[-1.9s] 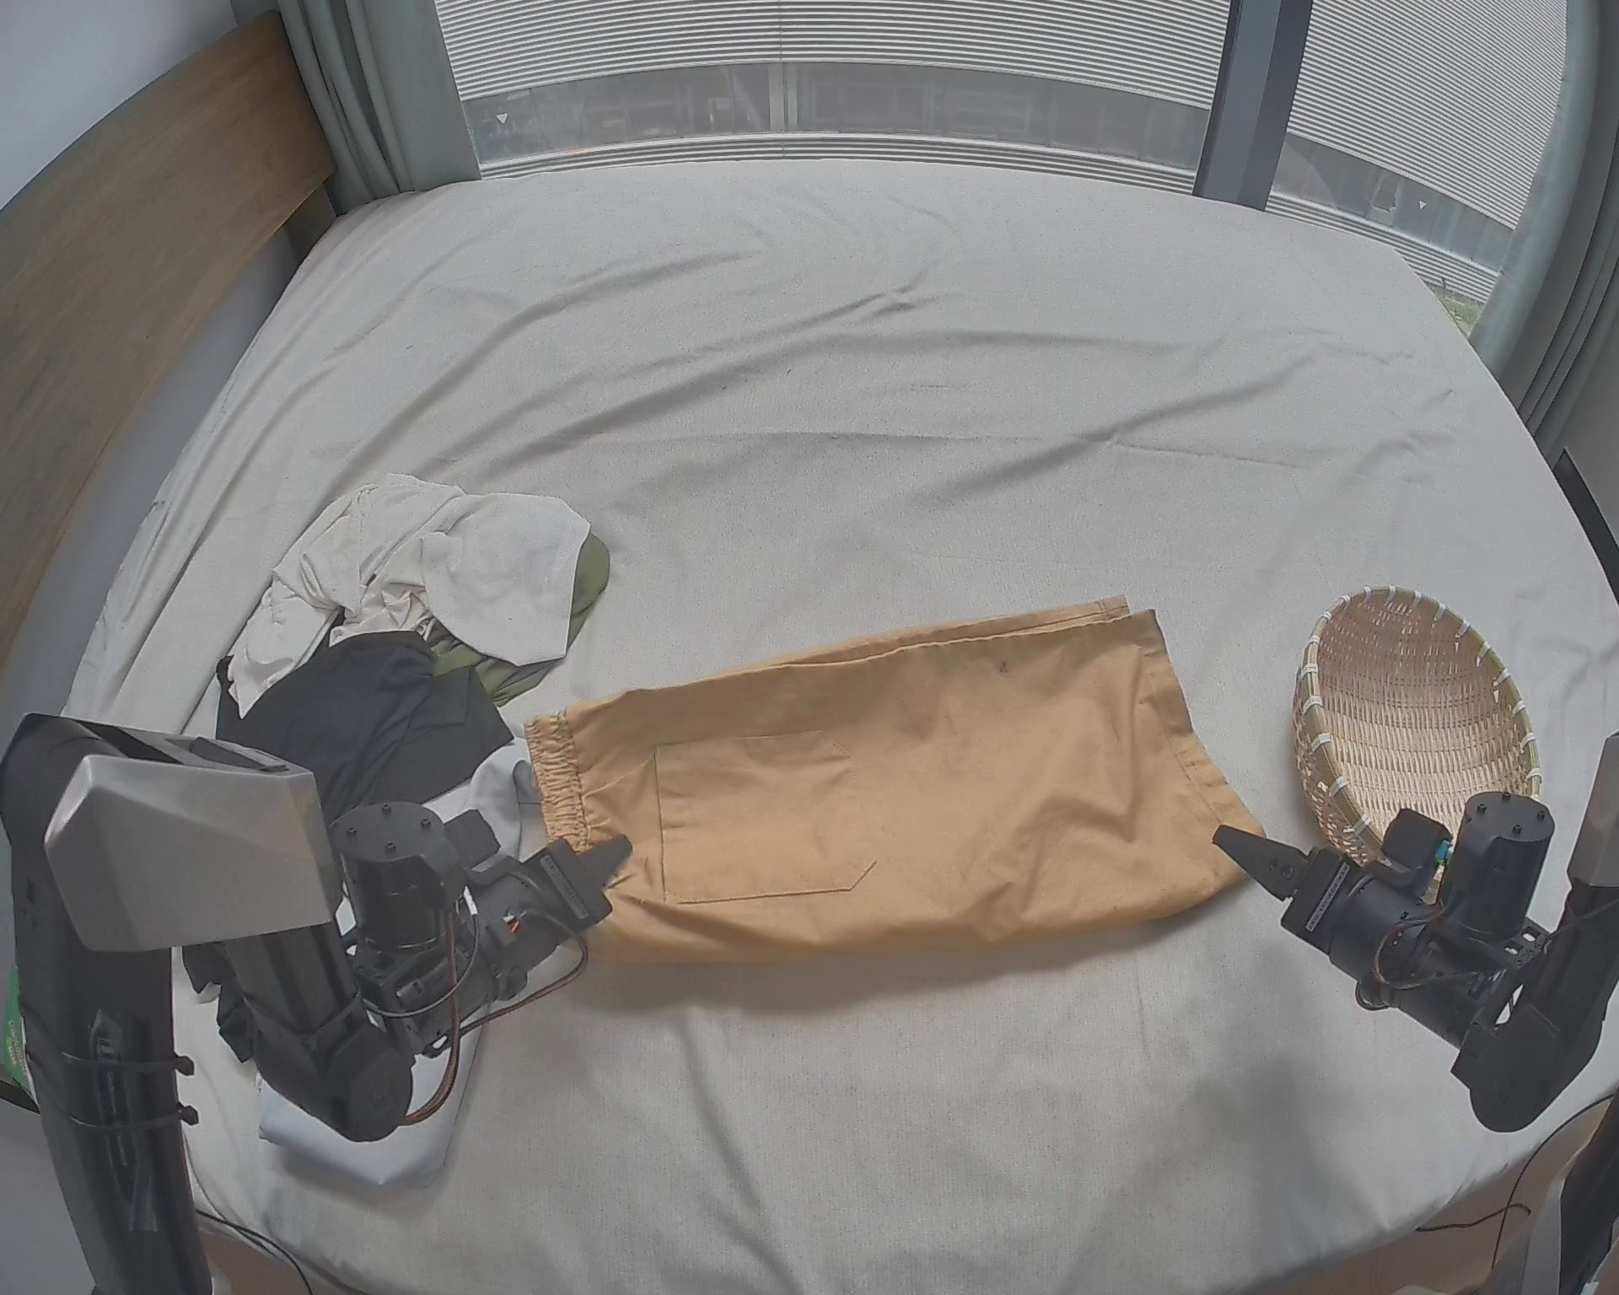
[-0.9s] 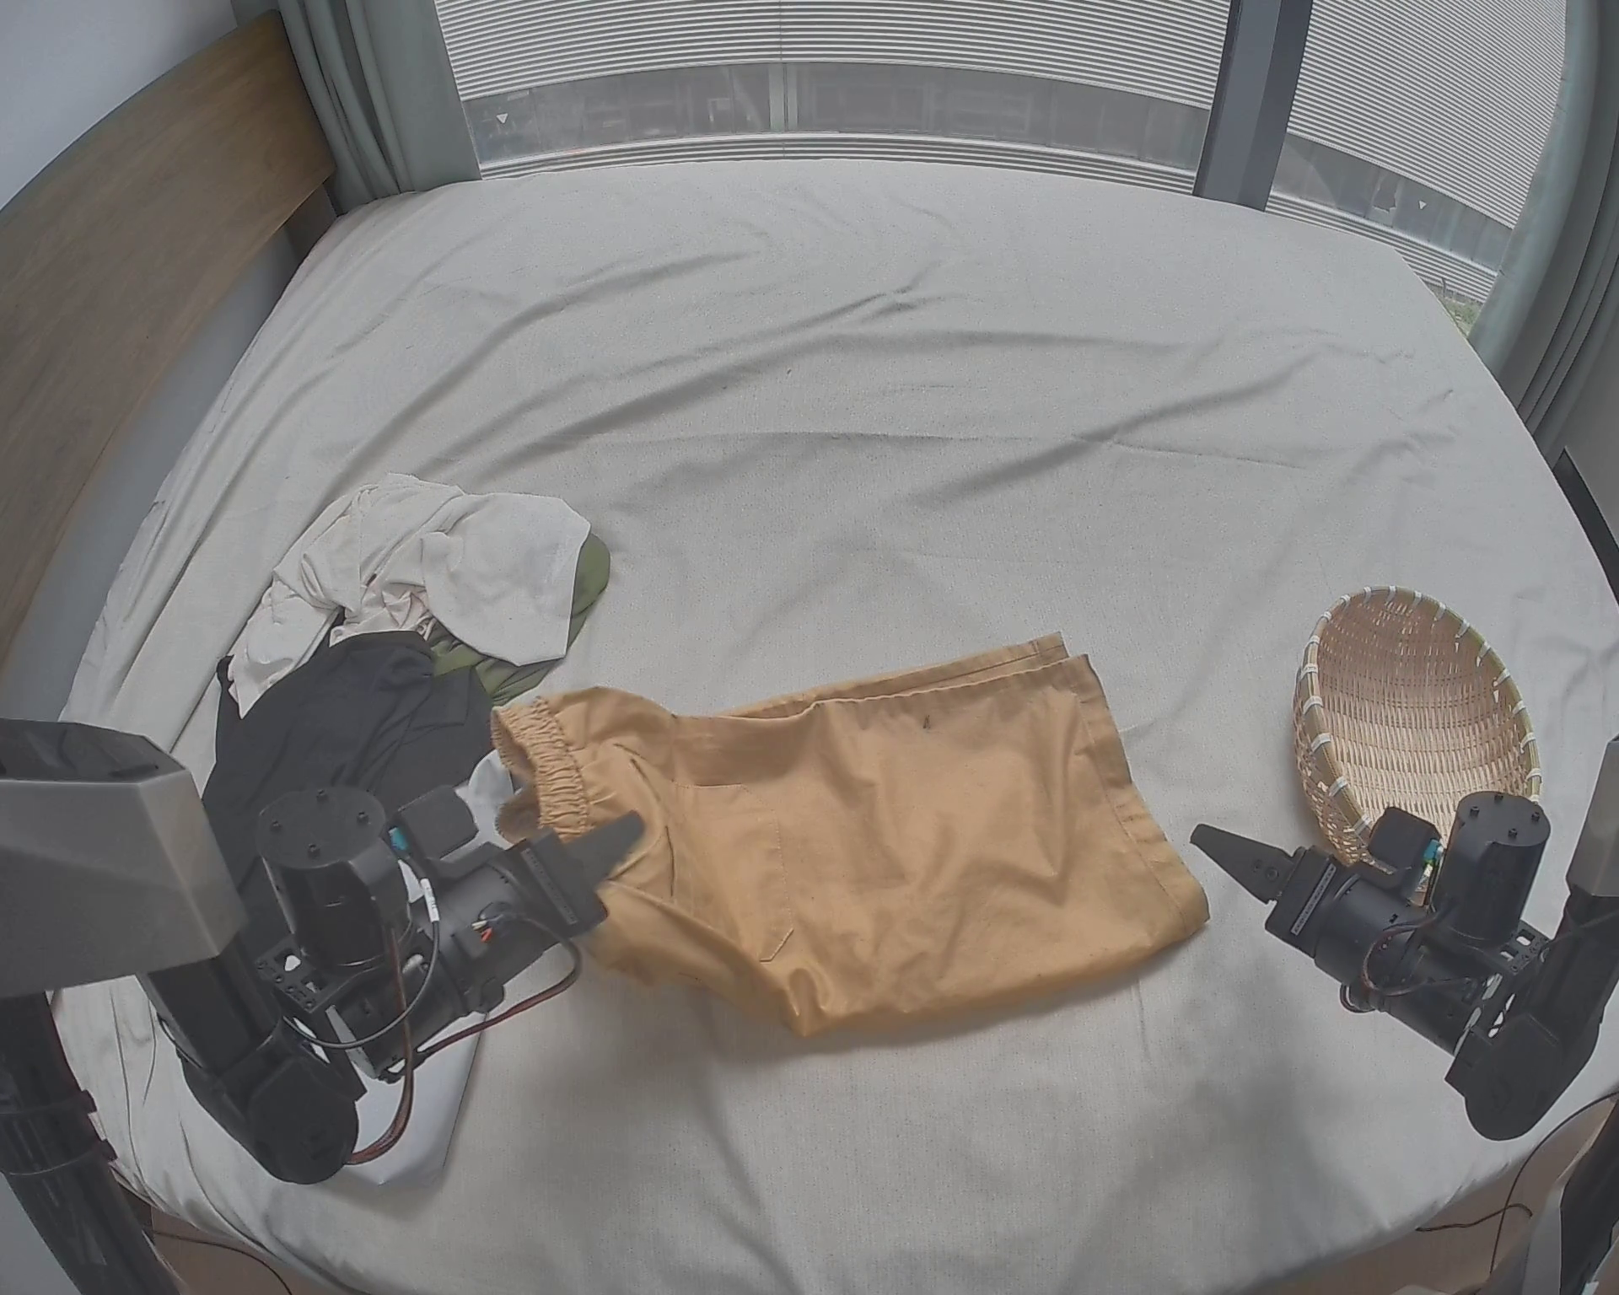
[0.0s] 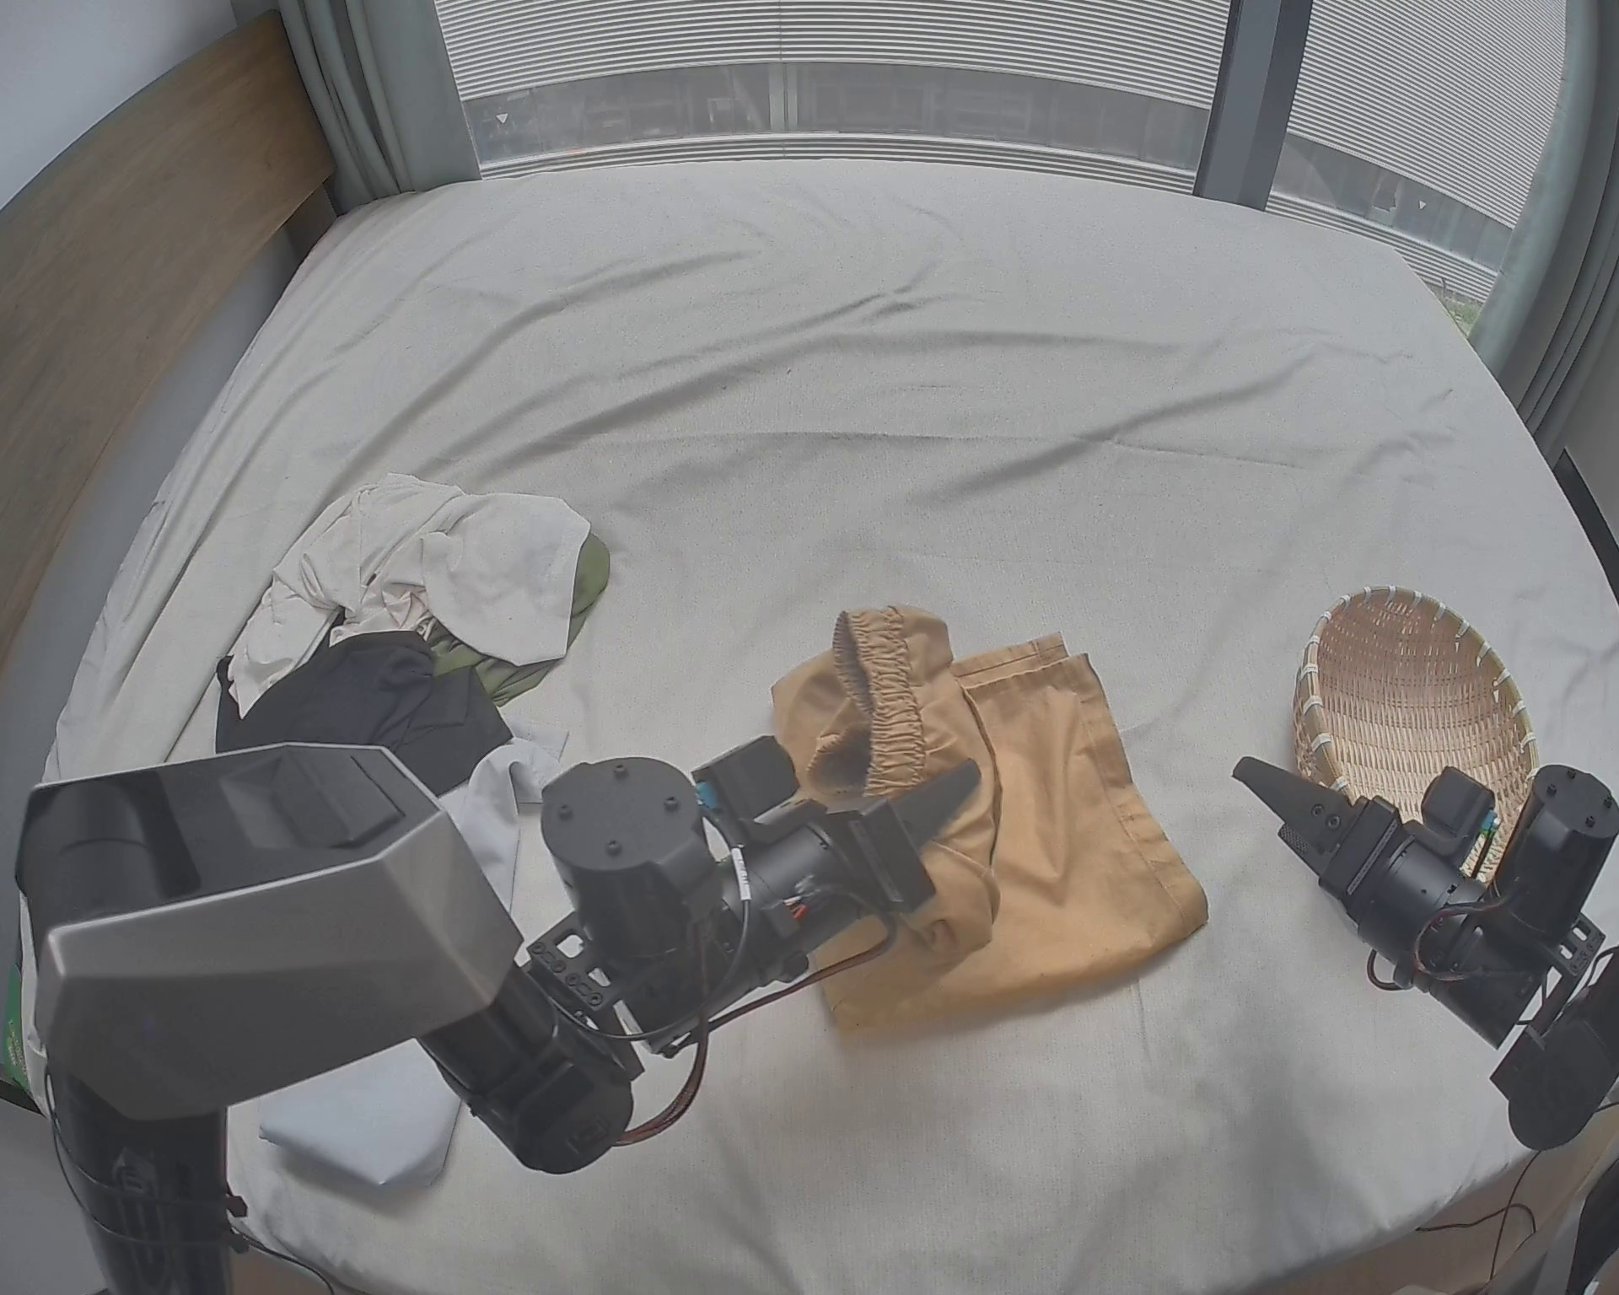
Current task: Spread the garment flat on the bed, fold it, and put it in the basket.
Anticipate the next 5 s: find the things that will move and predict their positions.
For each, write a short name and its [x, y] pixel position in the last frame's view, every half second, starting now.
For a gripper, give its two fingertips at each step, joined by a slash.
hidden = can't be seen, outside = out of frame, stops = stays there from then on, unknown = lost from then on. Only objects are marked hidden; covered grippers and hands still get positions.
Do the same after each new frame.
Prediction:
robot's left gripper: [968, 776]/[983, 774] [1050, 774]/[1065, 771] [1002, 801]/[1115, 786] [966, 798]/[1083, 781] [860, 762]/[984, 744] [735, 753]/[849, 728] [700, 782]/[806, 750] [697, 791]/[801, 757] [629, 831]/[737, 820] [568, 835]/[682, 845] [566, 843]/[680, 853]
robot's right gripper: [1249, 759]/[1291, 820] [1256, 751]/[1293, 816] [1261, 745]/[1296, 810] [1252, 758]/[1289, 822] [1079, 818]/[1124, 855] [978, 743]/[1036, 783] [1015, 692]/[1084, 736] [1021, 715]/[1094, 756] [1140, 777]/[1208, 820] [1189, 873]/[1254, 914] [1100, 859]/[1166, 901]

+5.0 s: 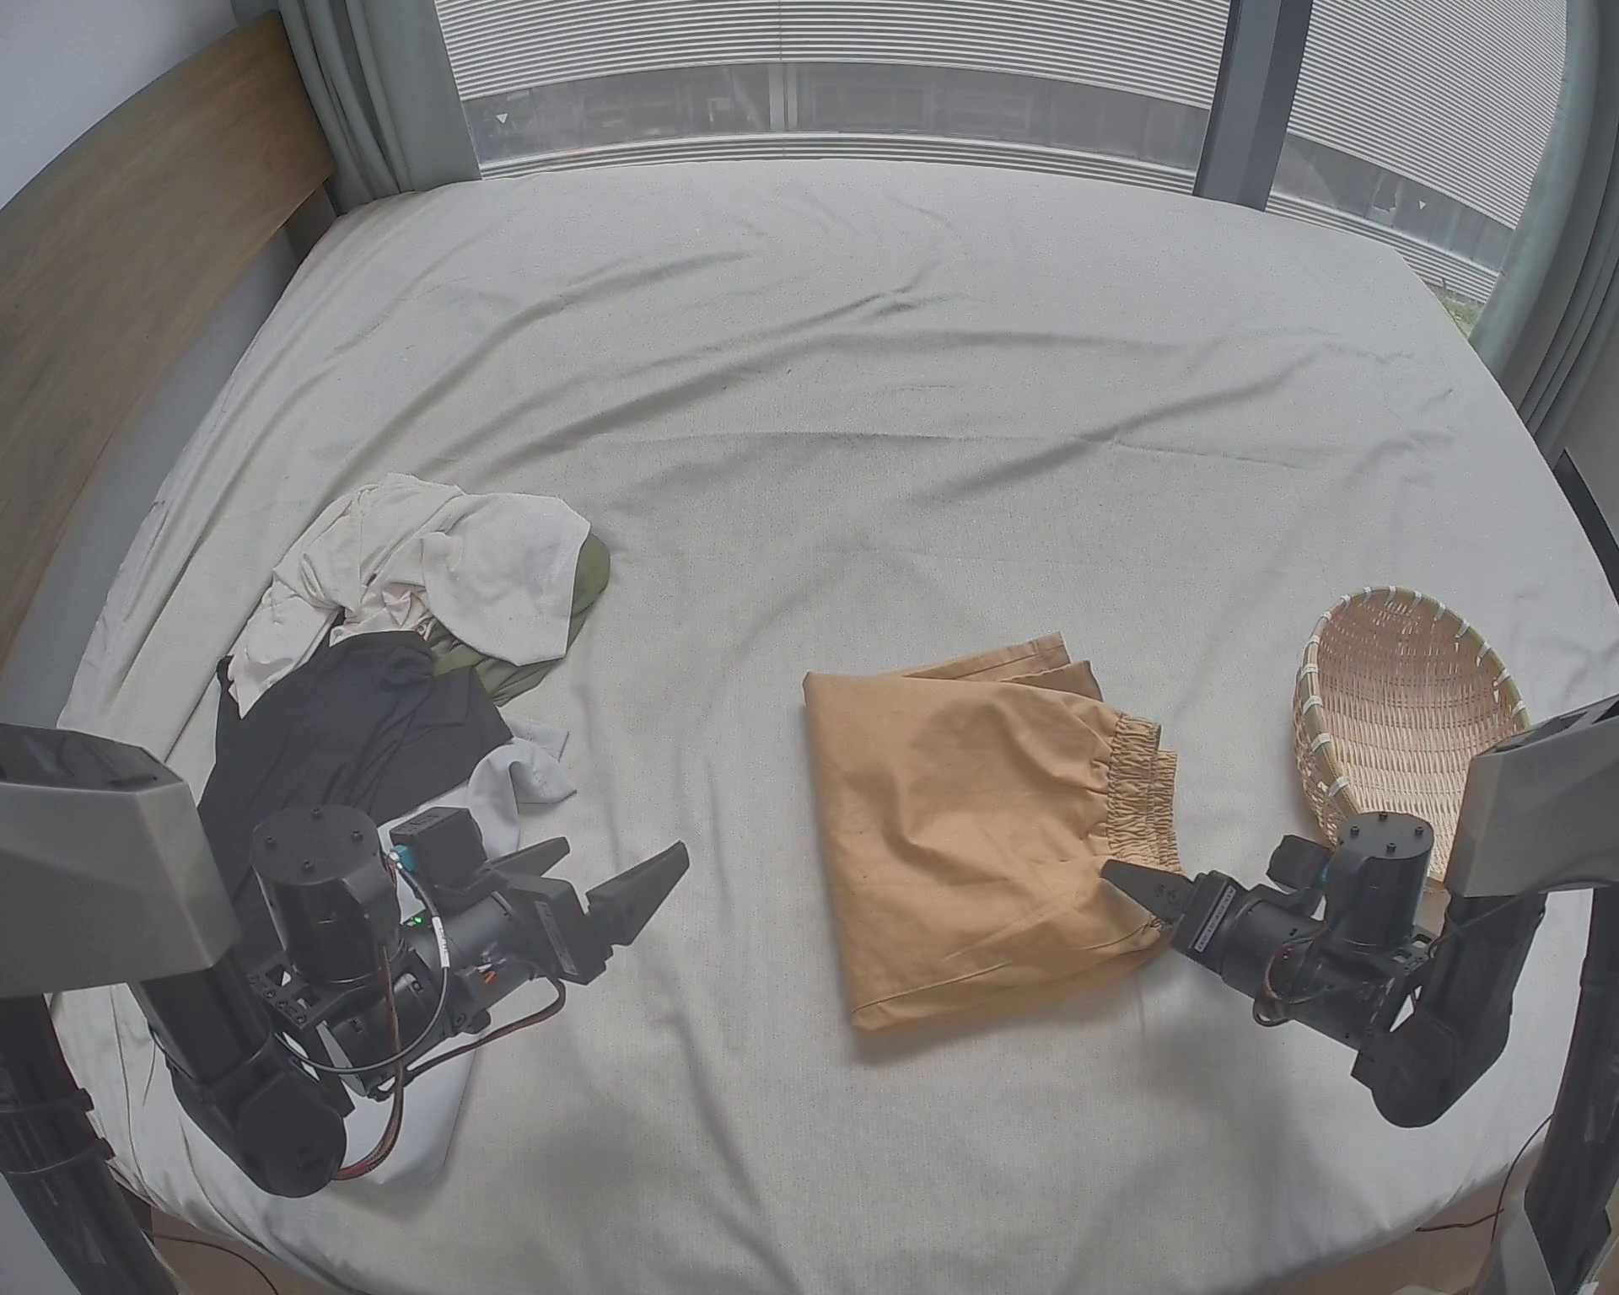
tan shorts: [989, 835] [987, 835] [981, 830] [999, 812] [1047, 708] [1161, 665] [1292, 642] [1422, 620] [1419, 647] [1433, 713] [1433, 726]
robot's right gripper: [1100, 859]/[1166, 901] [1036, 869]/[1093, 899] [1062, 846]/[1072, 853] [1067, 771]/[1071, 774] [1118, 641]/[1120, 643] [1238, 564]/[1243, 564] [1385, 537]/[1394, 538] [1488, 577]/[1497, 579] [1487, 608]/[1538, 620] [1497, 637]/[1559, 643] [1301, 729]/[1354, 673]

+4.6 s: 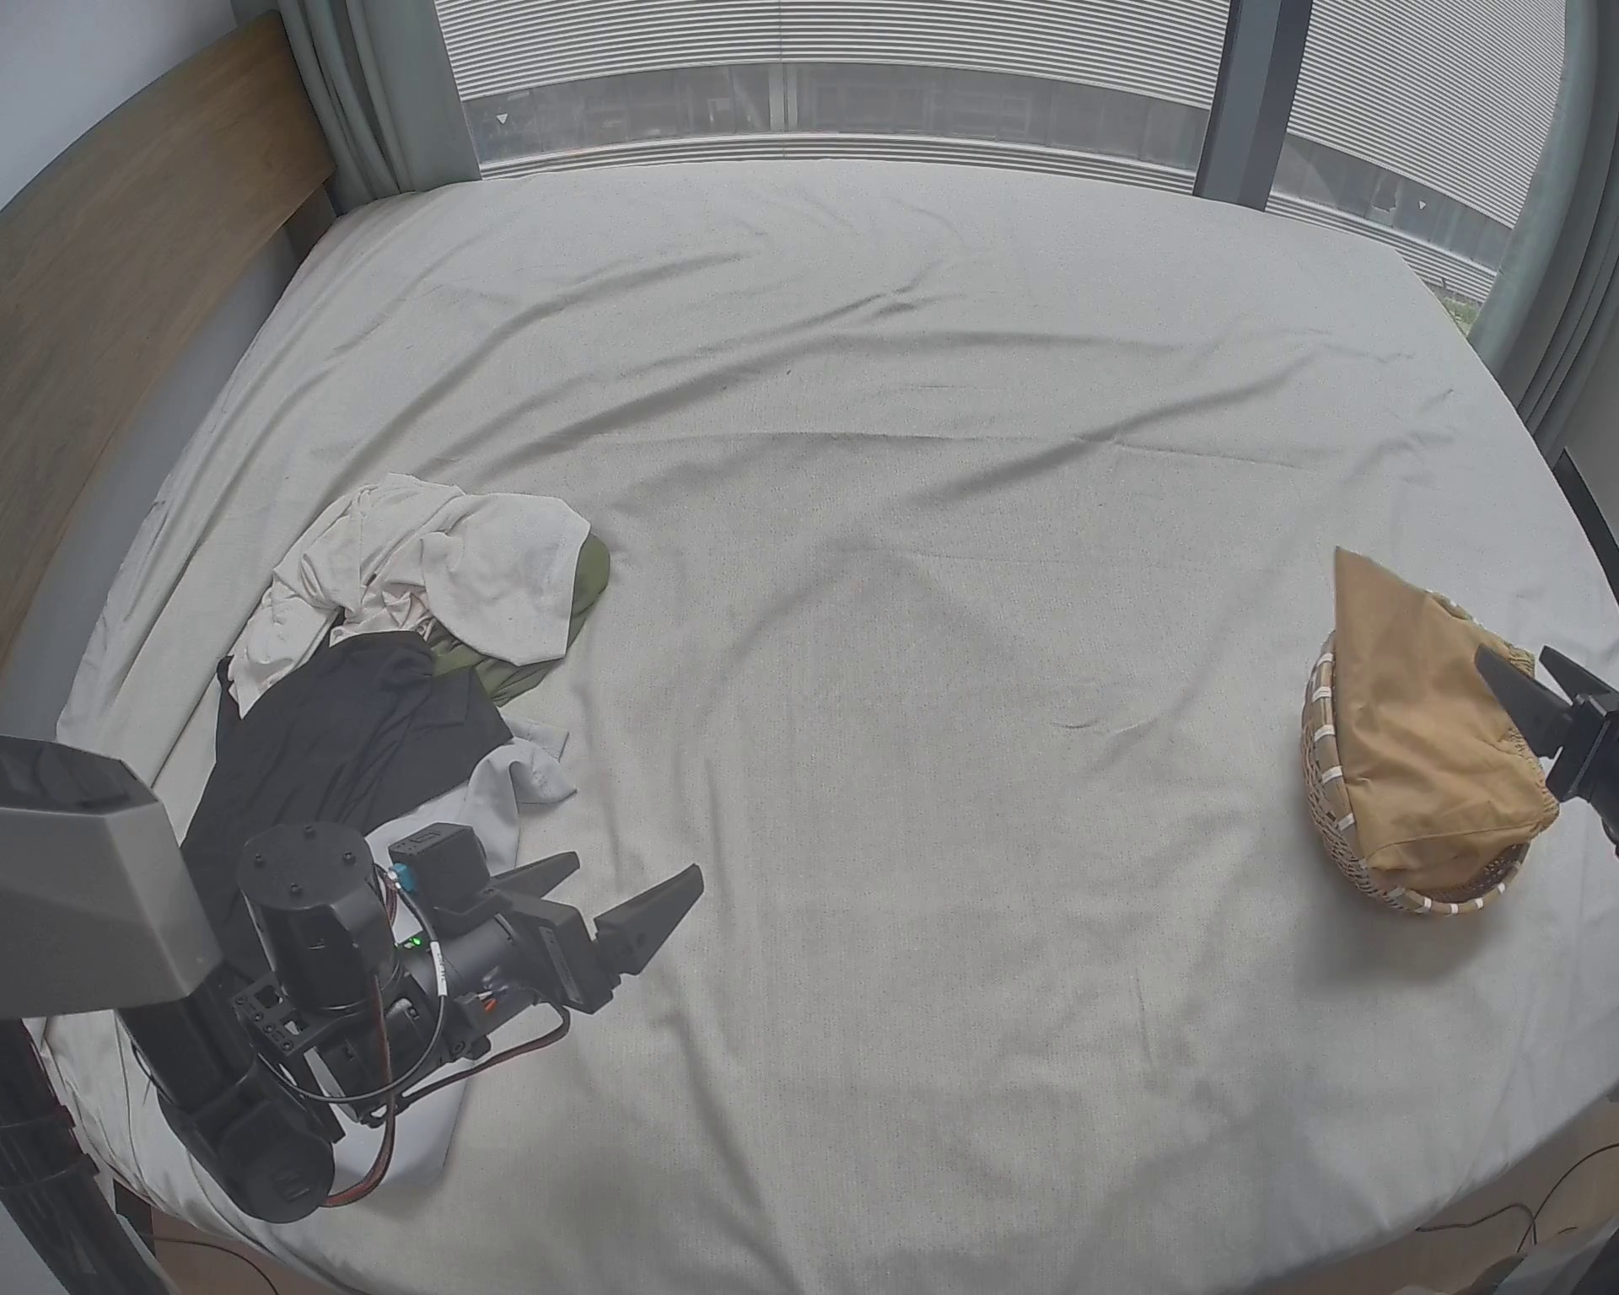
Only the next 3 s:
robot's left gripper: [578, 856]/[697, 876] [547, 832]/[675, 875] [356, 817]/[469, 882] [222, 1032]/[314, 1131] [129, 1092]/[212, 1185] [92, 1080]/[187, 1139] [107, 1094]/[192, 1163]
robot's right gripper: [1474, 648]/[1536, 646] [1261, 755]/[1316, 688] [1366, 891]/[1404, 786] [1494, 1024]/[1533, 911] [1492, 1101]/[1580, 1021] [1506, 1093]/[1597, 1018] [1533, 1072]/[1615, 1020]

